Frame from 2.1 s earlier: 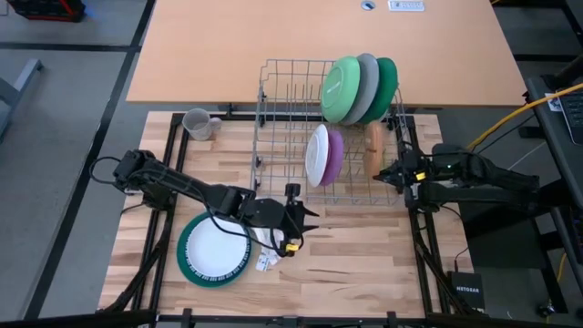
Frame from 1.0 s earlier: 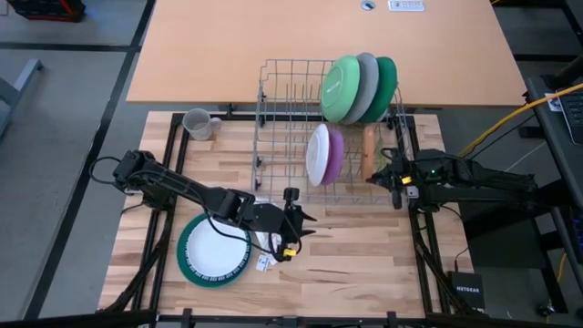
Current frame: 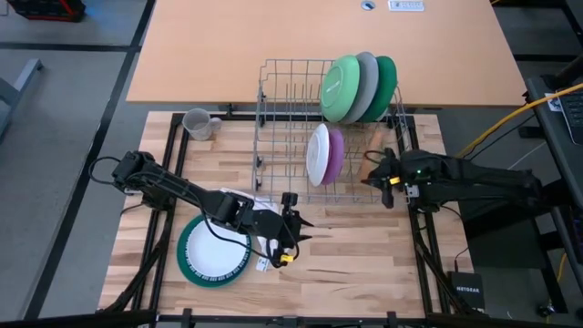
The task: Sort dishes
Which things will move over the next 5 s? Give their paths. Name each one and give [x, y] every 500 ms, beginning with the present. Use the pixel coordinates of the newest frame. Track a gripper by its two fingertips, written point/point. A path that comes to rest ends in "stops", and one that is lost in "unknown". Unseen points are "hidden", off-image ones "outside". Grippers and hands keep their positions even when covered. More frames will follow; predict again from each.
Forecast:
brown wooden plate: [373, 157] [374, 157] [374, 157] [374, 157] [373, 156] [371, 154] [370, 148] stops
robot's left gripper: [313, 227]/[312, 236] [313, 226]/[312, 236] [334, 198]/[333, 207] [344, 164]/[344, 173] [345, 173]/[346, 181] [344, 188]/[344, 196] stops
robot's right gripper: [361, 180]/[361, 176] [360, 182]/[360, 177] [359, 182]/[360, 177] [359, 182]/[360, 177] [359, 182]/[360, 178] [360, 180]/[360, 179] [366, 176]/[366, 176] [367, 178]/[367, 177] [370, 173]/[370, 173] stops

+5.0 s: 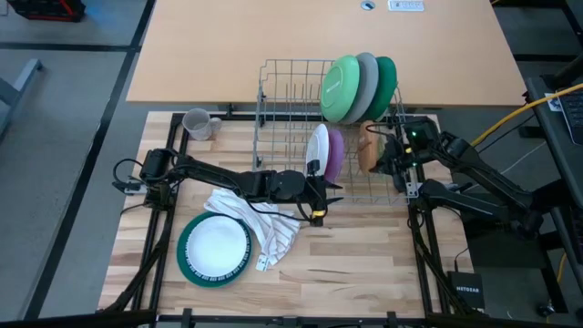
robot's left gripper: [343, 190]/[343, 198] [343, 190]/[343, 198] [343, 190]/[343, 198] [343, 190]/[343, 198] [343, 190]/[343, 198] [343, 190]/[343, 198] [341, 192]/[341, 201] [293, 223]/[291, 232] [247, 247]/[249, 255] [236, 266]/[238, 274] [231, 268]/[233, 275]
robot's right gripper: [369, 170]/[369, 168] [373, 170]/[373, 167] [379, 172]/[380, 170] [378, 169]/[380, 165] [378, 172]/[381, 164] [390, 179]/[393, 171] [393, 174]/[396, 166] [388, 176]/[389, 168] [389, 171]/[389, 163] [389, 168]/[386, 159] [388, 164]/[385, 155]

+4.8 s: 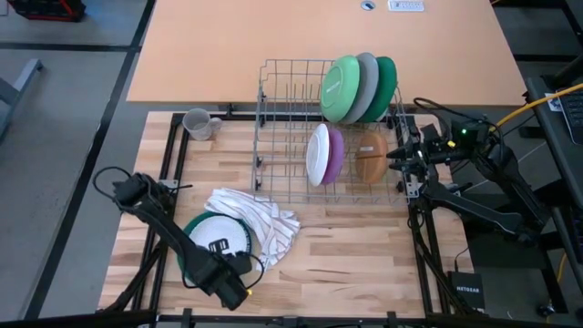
white plate: [217, 247] [217, 246] [217, 245] [217, 244] [220, 243] [228, 241] [251, 240] [275, 241] [286, 245] [295, 251] [299, 252]
robot's left gripper: [232, 268]/[234, 276] [229, 266]/[231, 274] [228, 266]/[229, 274] [227, 265]/[229, 272] [227, 266]/[227, 267] [227, 268]/[228, 268] [245, 268]/[245, 268] [263, 273]/[263, 273] [272, 278]/[272, 278] [276, 276]/[276, 276] [281, 266]/[280, 271]
robot's right gripper: [388, 164]/[385, 155] [388, 164]/[385, 154] [388, 163]/[385, 154] [388, 163]/[385, 154] [388, 164]/[385, 153] [391, 166]/[386, 154] [376, 173]/[369, 161] [334, 213]/[325, 202] [319, 239]/[310, 229] [323, 253]/[316, 247] [327, 261]/[326, 260]

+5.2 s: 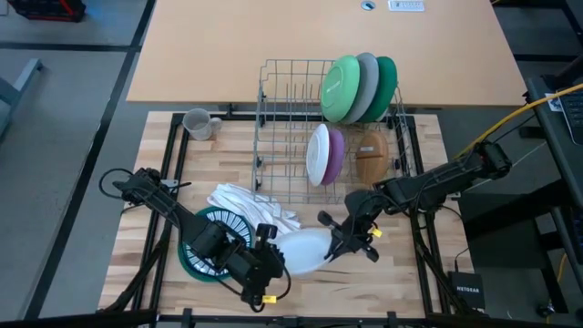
white plate: [300, 251] [298, 240] [299, 197] [330, 156] [361, 129] [364, 140] [359, 146] [358, 150] [356, 154] [353, 159] [353, 163]
robot's left gripper: [283, 261]/[281, 271] [279, 240]/[277, 252] [255, 202]/[256, 214] [238, 179]/[241, 189] [256, 184]/[258, 193] [269, 192]/[270, 201] stops
robot's right gripper: [327, 261]/[326, 260] [325, 258]/[325, 257] [315, 220]/[315, 219] [334, 174]/[334, 173] [369, 149]/[369, 148] [367, 153]/[368, 152] [362, 154]/[363, 154] [358, 158]/[359, 157] [359, 158]/[359, 158] [351, 166]/[353, 165] [349, 167]/[354, 164]

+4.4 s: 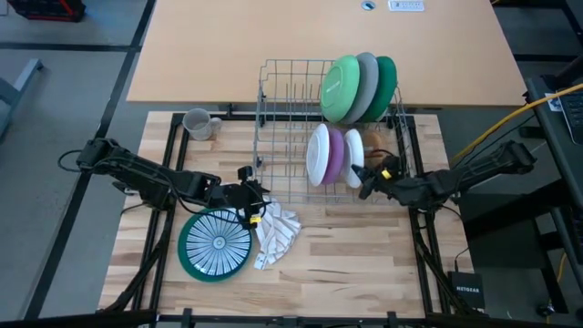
robot's left gripper: [270, 193]/[271, 202] [270, 193]/[271, 202] [270, 193]/[271, 202] [270, 193]/[271, 202] [270, 193]/[271, 202] [270, 197]/[270, 206] [254, 238]/[253, 247] [207, 262]/[207, 271] [194, 261]/[191, 270] [198, 256]/[195, 265] [204, 246]/[202, 255]
robot's right gripper: [352, 165]/[353, 164] [349, 168]/[353, 164] [354, 167]/[358, 162] [360, 163]/[364, 158] [361, 159]/[367, 155] [365, 151]/[370, 145] [340, 199]/[340, 190] [311, 226]/[309, 217] [307, 230]/[305, 221] stops

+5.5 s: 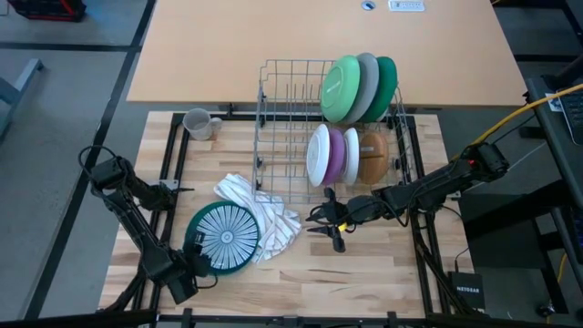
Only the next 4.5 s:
radial patterned plate: [227, 237] [227, 237] [228, 231] [229, 221] [229, 222] [236, 237] [240, 240] stops
dark green plate: [222, 238] [222, 238] [224, 233] [226, 225] [226, 225] [228, 233] stops
robot's left gripper: [200, 253]/[197, 261] [203, 250]/[198, 257] [209, 245]/[207, 253] [208, 237]/[208, 240] [210, 242]/[210, 242] [215, 255]/[215, 255] [219, 254]/[219, 254] [220, 255]/[220, 255] [220, 255]/[220, 255] [225, 257]/[225, 257]
robot's right gripper: [307, 230]/[305, 220] [307, 230]/[305, 220] [307, 230]/[305, 220] [307, 230]/[305, 220] [306, 231]/[304, 222] [294, 242]/[291, 233] [275, 256]/[271, 247] [270, 257]/[267, 248] [265, 254]/[262, 245] [263, 252]/[261, 243]

